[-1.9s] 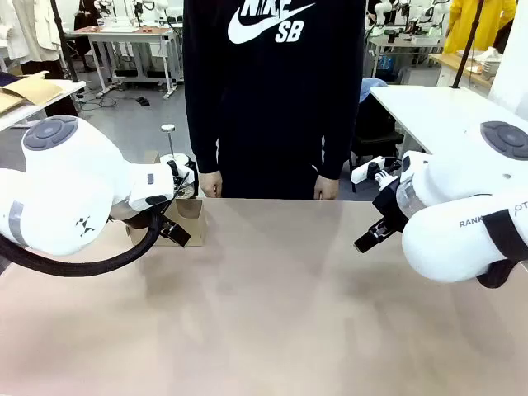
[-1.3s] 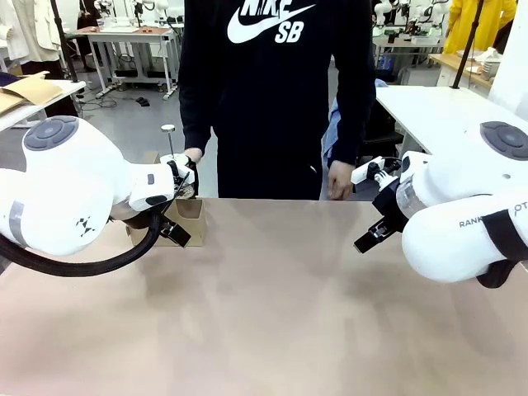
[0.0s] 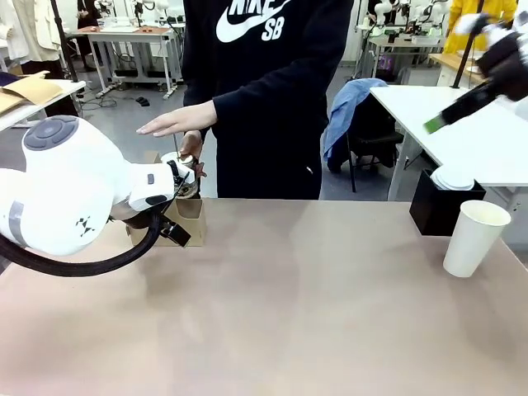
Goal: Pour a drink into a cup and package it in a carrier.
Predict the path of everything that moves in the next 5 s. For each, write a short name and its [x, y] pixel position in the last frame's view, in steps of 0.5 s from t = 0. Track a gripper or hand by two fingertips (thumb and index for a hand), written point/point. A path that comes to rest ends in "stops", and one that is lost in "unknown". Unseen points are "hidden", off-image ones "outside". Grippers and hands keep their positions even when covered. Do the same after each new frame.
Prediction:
glass French press: [181, 176] [181, 176] [181, 176] [181, 176] [181, 176] [185, 173] [189, 152] [188, 145] [189, 145] [204, 142] [229, 139]
hand on the left: [183, 157]/[196, 167] [183, 156]/[196, 167] [183, 156]/[196, 167] [184, 158]/[196, 167] [184, 159]/[196, 167] [184, 153]/[193, 161] [184, 124]/[185, 133] [184, 112]/[180, 123] [186, 109]/[182, 121] [201, 106]/[196, 118] [223, 104]/[217, 117]
hand on the right: [155, 132]/[137, 131] [157, 137]/[139, 140] [160, 137]/[141, 148] [165, 136]/[150, 152] [167, 141]/[157, 152] [169, 140]/[157, 148] [185, 112]/[172, 117] [189, 95]/[176, 107] [192, 94]/[179, 106] [210, 96]/[197, 104] [235, 93]/[223, 100]
robot's right gripper: [454, 116]/[433, 127] outside outside outside outside [516, 215]/[525, 238] [503, 224]/[513, 247] [498, 227]/[507, 249] [488, 230]/[494, 250] [474, 227]/[477, 245] [454, 229]/[456, 246]

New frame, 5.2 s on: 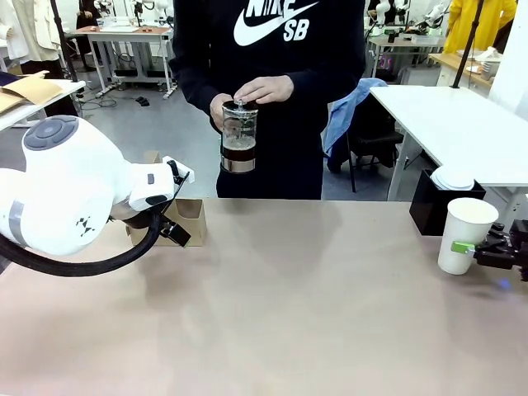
glass French press: [239, 137] [244, 135] [240, 138] [251, 128] [271, 125] [294, 131] [305, 134] stops
white paper cup: [465, 235] [465, 233] [466, 219] [400, 178] [344, 176] [340, 181] stops
hand on the left: [232, 104]/[226, 118] [235, 101]/[231, 116] [231, 102]/[229, 117] [240, 93]/[238, 109] [259, 92]/[258, 108] [280, 98]/[280, 113] [311, 102]/[303, 114] [319, 101]/[311, 115] [323, 102]/[317, 115] stops
hand on the right: [246, 92]/[234, 98] [251, 89]/[240, 95] [248, 91]/[237, 98] [260, 82]/[249, 85] [283, 81]/[275, 84] [298, 85]/[295, 93] [314, 97]/[332, 112] [319, 101]/[343, 123] [321, 101]/[345, 129] [324, 101]/[346, 132] [325, 103]/[347, 131]
robot's right gripper: [448, 229]/[450, 244] [447, 229]/[449, 243] [450, 211]/[450, 223] [389, 173]/[383, 181] [337, 170]/[326, 176] [335, 177]/[323, 182] stops

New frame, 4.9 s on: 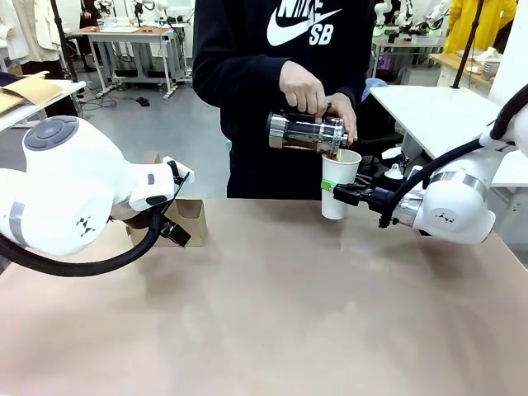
glass French press: [307, 133] [308, 135] [293, 141] [238, 157] [183, 173] [172, 177] stops
hand on the left: [328, 105]/[321, 116] [319, 98]/[313, 116] [276, 112]/[276, 126] [231, 132]/[233, 143] [185, 151]/[190, 159] [181, 171]/[183, 178] [199, 198]/[193, 204] [220, 198]/[214, 205] [245, 196]/[239, 201] [279, 186]/[276, 196] [310, 169]/[312, 196]
hand on the right: [326, 101]/[346, 134] [323, 107]/[348, 120] [293, 96]/[303, 104] [237, 115]/[238, 125] [181, 134]/[172, 147] [235, 145]/[231, 154] [322, 158]/[328, 168] [363, 157]/[373, 165] [432, 162]/[448, 166] [433, 138]/[457, 147] [391, 115]/[422, 127]

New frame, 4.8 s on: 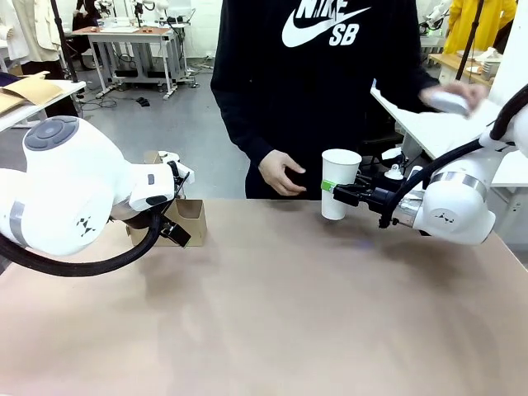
glass French press: [172, 177] [172, 177] [172, 177] [172, 177] [172, 177] [172, 177] [173, 176] [174, 176] [225, 167] [293, 163] [334, 137]
white paper cup: [339, 183] [339, 183] [339, 184] [338, 186] [338, 185] [338, 185] [341, 172] [344, 156] [353, 96] [359, 82] [360, 83]
white plastic lid: [449, 102] [359, 146] [341, 158] [341, 160] [341, 159] [342, 158] [345, 144] [349, 127] [359, 55] [365, 35] [366, 35]
hand on the left: [304, 171]/[305, 189] [320, 167]/[321, 207] [323, 167]/[324, 211] [311, 171]/[310, 210] [249, 189]/[245, 203] [219, 196]/[212, 201] [199, 177]/[199, 184] [177, 153]/[186, 163] [220, 136]/[220, 148] [276, 134]/[278, 152] [315, 111]/[320, 129]
hand on the right: [425, 99]/[464, 111] [340, 140]/[359, 150] [321, 151]/[331, 162] [320, 154]/[325, 166] outside outside outside [332, 196]/[337, 200] [347, 190]/[344, 196] outside outside
robot's right gripper: [333, 178]/[322, 184] [333, 178]/[322, 184] [333, 179]/[322, 184] [333, 179]/[321, 185] [333, 179]/[322, 185] [333, 179]/[322, 185] [333, 179]/[322, 185] [339, 148]/[327, 152] [343, 89]/[333, 89] [348, 77]/[338, 77] [347, 81]/[338, 81]

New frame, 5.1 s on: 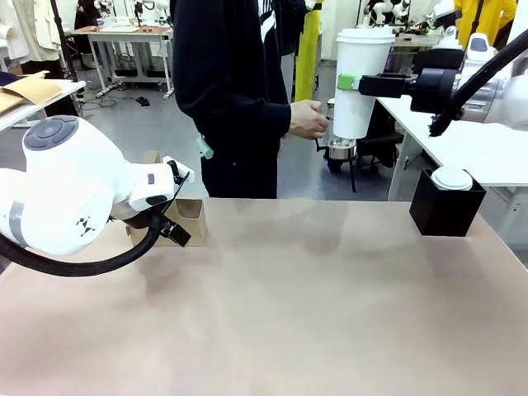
glass French press: [341, 131] hidden hidden [397, 87] hidden hidden hidden [474, 103] stops
cardboard cup carrier: [167, 213] [167, 213] [167, 213] [167, 213] [167, 213] [167, 213] [167, 213] [171, 210] [182, 201] [193, 192] [232, 218]
white lidded coffee cup: hidden hidden [143, 205] [143, 205] [143, 205] [143, 205] [143, 204] [146, 202] [156, 192] [166, 182] [204, 206]
hand on the left: [322, 106]/[328, 123] [337, 81]/[341, 95] [348, 69]/[353, 81] outside [415, 64]/[417, 73] [422, 59]/[426, 69] outside outside outside outside outside
hand on the right: outside outside outside outside outside outside outside outside outside [375, 132]/[384, 139] [374, 145]/[381, 150]
robot's left gripper: [186, 244]/[160, 226] [186, 244]/[159, 225] [172, 214]/[140, 199] [159, 153]/[120, 146] [162, 154]/[124, 152] [167, 162]/[141, 161] [169, 165]/[150, 164] [163, 167]/[163, 167] [164, 167]/[163, 167] [174, 141]/[174, 141] [228, 158]/[227, 158]

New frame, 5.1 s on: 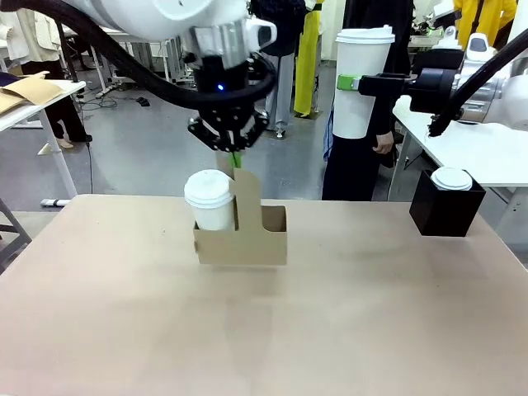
white paper cup: [360, 83] [360, 83] [360, 83] [360, 84] [359, 86] [359, 88] [352, 120] [342, 157] [333, 176] [319, 188] [306, 207]
white plastic lid: [365, 35] [365, 35] [365, 35] [365, 37] [365, 39] [365, 41] [358, 77] [346, 117] [336, 138] [323, 152] [309, 172]
cardboard cup carrier: [241, 225] [266, 250] [270, 265] [271, 271] stops
white lidded coffee cup: [214, 213] [239, 237] [245, 254] [248, 262] stops
hand on the left: outside outside outside outside outside outside outside [314, 140]/[311, 144] [294, 148]/[289, 151] [281, 148]/[277, 152] [280, 157]/[275, 161]
hand on the right: [374, 148]/[380, 153] [377, 148]/[384, 151] [378, 147]/[385, 150] [375, 146]/[381, 149] [369, 144]/[373, 147] [363, 142]/[365, 146] outside [370, 128]/[370, 134] [360, 137]/[363, 144] [350, 150]/[353, 158] [360, 163]/[363, 170]
robot's left gripper: [237, 165]/[236, 165] [267, 193]/[266, 193] [277, 216]/[276, 216] [279, 221]/[279, 221] [287, 219]/[271, 219] [293, 207]/[262, 207] [257, 176]/[215, 171] [197, 206]/[171, 184] [198, 203]/[172, 182] [162, 214]/[141, 192] [133, 219]/[122, 196]
robot's right gripper: [347, 81]/[338, 80] [347, 81]/[338, 80] [347, 81]/[338, 80] [347, 81]/[338, 80] [347, 81]/[338, 80] [347, 83]/[338, 82] [340, 114]/[339, 114] [318, 163]/[324, 171] [319, 164]/[325, 172] [303, 179]/[311, 192] [281, 202]/[292, 216]

